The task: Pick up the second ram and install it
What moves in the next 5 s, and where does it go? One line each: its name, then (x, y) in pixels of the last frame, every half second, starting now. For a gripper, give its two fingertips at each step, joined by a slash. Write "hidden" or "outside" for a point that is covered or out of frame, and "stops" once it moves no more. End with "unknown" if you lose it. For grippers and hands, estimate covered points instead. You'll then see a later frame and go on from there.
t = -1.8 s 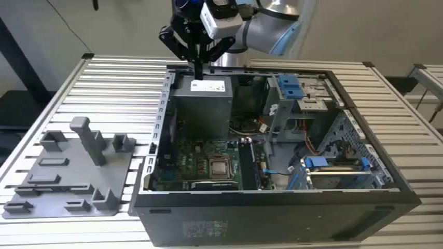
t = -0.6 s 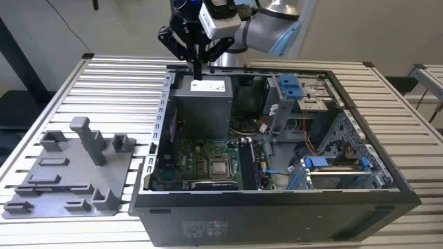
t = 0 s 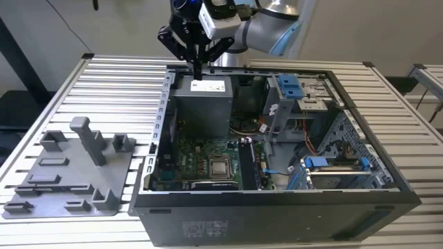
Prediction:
gripper: (199, 76)/(199, 76) (198, 76)/(197, 76) (194, 77)/(194, 77) (192, 77)/(191, 77) (189, 77)/(189, 77) (184, 77)/(184, 77) (179, 77)/(178, 77) (174, 77)/(174, 77) (170, 78)/(170, 78) (167, 78)/(167, 78) (164, 79)/(164, 79)

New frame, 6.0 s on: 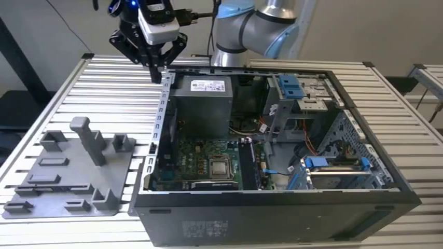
gripper: (158, 79)/(158, 79) (155, 80)/(155, 80) (153, 81)/(153, 81) (150, 81)/(150, 81) (148, 82)/(147, 82) (144, 82)/(144, 82) (140, 83)/(140, 83) (135, 83)/(135, 83) (130, 83)/(130, 83) (125, 83)/(125, 83) (121, 83)/(120, 83)

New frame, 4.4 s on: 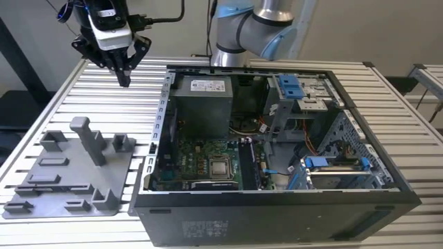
gripper: (126, 83)/(126, 83) (122, 83)/(121, 83) (117, 82)/(117, 82) (115, 82)/(115, 82) (111, 82)/(111, 82) (105, 81)/(105, 81) (101, 81)/(100, 81) (97, 81)/(97, 81) (93, 81)/(93, 81) (88, 82)/(87, 82) (83, 82)/(82, 82)

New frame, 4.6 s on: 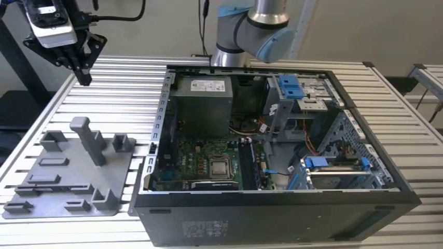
gripper: (87, 82)/(86, 82) (82, 82)/(81, 82) (76, 82)/(76, 82) (71, 82)/(71, 82) (65, 82)/(64, 82) (58, 82)/(57, 82) (52, 82)/(52, 82) (48, 82)/(48, 82) stops

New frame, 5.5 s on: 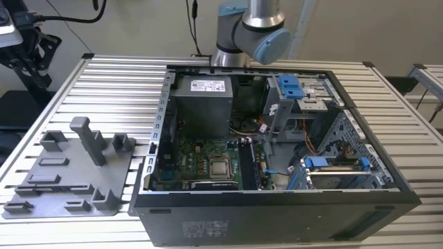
gripper: (45, 83)/(44, 83) (44, 85)/(44, 85) (43, 87)/(42, 87) (41, 90)/(41, 90) (40, 93)/(40, 93) (38, 96)/(38, 96) (36, 99)/(36, 99) (34, 101)/(34, 101) (32, 104)/(31, 104) (29, 109)/(29, 109) (26, 114)/(26, 114)

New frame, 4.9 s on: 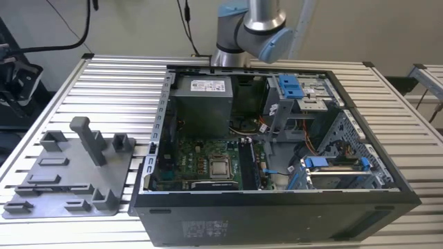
gripper: (27, 113)/(26, 113) (23, 118)/(23, 118) (20, 123)/(20, 123) (17, 127)/(17, 127) (14, 132)/(13, 132) (12, 135)/(11, 135) stops

